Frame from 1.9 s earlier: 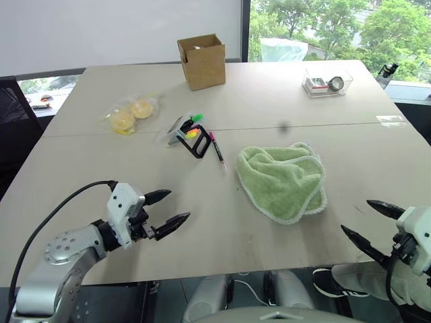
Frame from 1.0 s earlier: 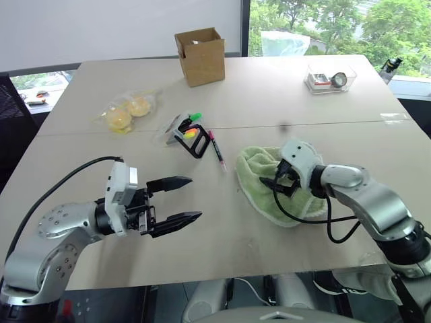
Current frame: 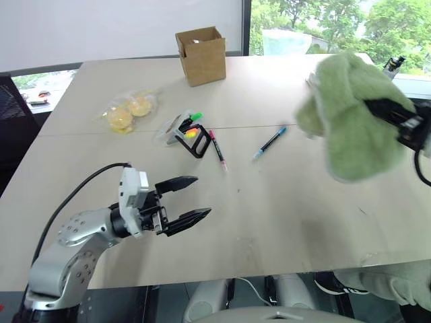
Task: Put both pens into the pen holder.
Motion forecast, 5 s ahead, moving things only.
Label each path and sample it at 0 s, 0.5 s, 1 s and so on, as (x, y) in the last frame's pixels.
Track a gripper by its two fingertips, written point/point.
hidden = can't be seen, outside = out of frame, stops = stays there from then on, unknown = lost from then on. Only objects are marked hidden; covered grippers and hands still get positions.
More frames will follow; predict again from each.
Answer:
green towel: (354, 116) (372, 179) (375, 191) stops
blue and black pen: (268, 142) (268, 142) (268, 142) (268, 142) (268, 142) (263, 141) (269, 142) (264, 144) (256, 145) (246, 142) (232, 129)
left gripper: (198, 178)/(211, 209) (206, 168)/(219, 198) (224, 142)/(242, 169) (236, 141)/(253, 167) (190, 161)/(206, 190) (175, 164)/(194, 192) (197, 152)/(216, 170) (219, 144)/(233, 151) (231, 143)/(241, 147) (240, 139)/(243, 141) (229, 123)/(233, 126)
right gripper: (367, 99)/(364, 102) (363, 169)/(360, 172) (386, 133)/(356, 154) (346, 125)/(315, 137) (280, 132)/(264, 143) (263, 138)/(258, 143) (269, 140)/(266, 144) (262, 139)/(259, 144) (253, 140)/(250, 146) (251, 140)/(246, 149) (268, 139)/(256, 162)

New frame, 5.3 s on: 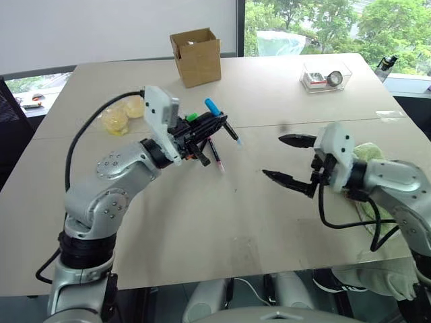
blue and black pen: (224, 122) (202, 122) (189, 124) (184, 125) (184, 126) (185, 127) (185, 127) (185, 127) (185, 127) hidden hidden
pink and black pen: (218, 151) (218, 151) (218, 151) (218, 151) (218, 151) (219, 153) (221, 158) (216, 178) (214, 185) (227, 170) (239, 156)
left gripper: (223, 114)/(228, 117) (208, 114)/(213, 117) (197, 117)/(201, 121) (198, 132)/(210, 137) (208, 150)/(224, 152) (213, 159)/(225, 161) (215, 165)/(220, 168) (211, 167)/(219, 176) (214, 155)/(224, 168) (230, 149)/(236, 157) (246, 142)/(248, 145)
right gripper: (278, 138)/(262, 170) (289, 130)/(271, 164) (292, 126)/(273, 158) (294, 129)/(274, 161) (297, 133)/(277, 165) (307, 141)/(287, 173) (319, 157)/(301, 190) (322, 167)/(305, 200) (318, 170)/(301, 204) (309, 159)/(291, 196) (300, 148)/(280, 187)

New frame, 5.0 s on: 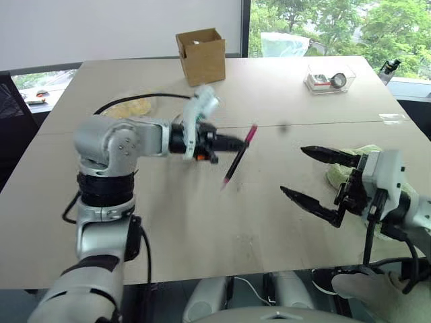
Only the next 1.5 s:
pink and black pen: (239, 156) (227, 126) (207, 119) (192, 118)
left gripper: (246, 142)/(248, 145) (235, 114)/(237, 117) (218, 108)/(221, 112) (203, 108)/(207, 112)
right gripper: (300, 148)/(280, 187) (306, 140)/(284, 176) (310, 132)/(287, 168) (311, 129)/(288, 165)

